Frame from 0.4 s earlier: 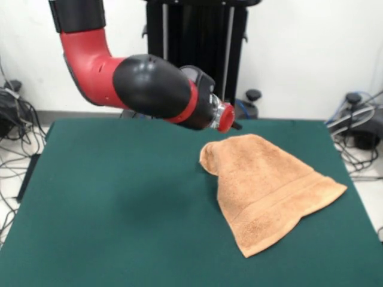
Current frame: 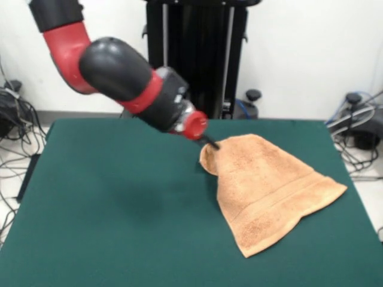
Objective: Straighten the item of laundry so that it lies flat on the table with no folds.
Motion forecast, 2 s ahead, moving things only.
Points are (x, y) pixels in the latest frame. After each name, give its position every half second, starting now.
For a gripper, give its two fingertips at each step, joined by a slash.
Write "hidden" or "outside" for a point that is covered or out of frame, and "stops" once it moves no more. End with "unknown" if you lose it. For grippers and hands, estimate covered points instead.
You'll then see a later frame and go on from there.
gripper: (219, 147)/(207, 144) (190, 154)/(180, 152) (215, 145)/(202, 144) (222, 141)/(205, 142) (215, 141)/(197, 141)

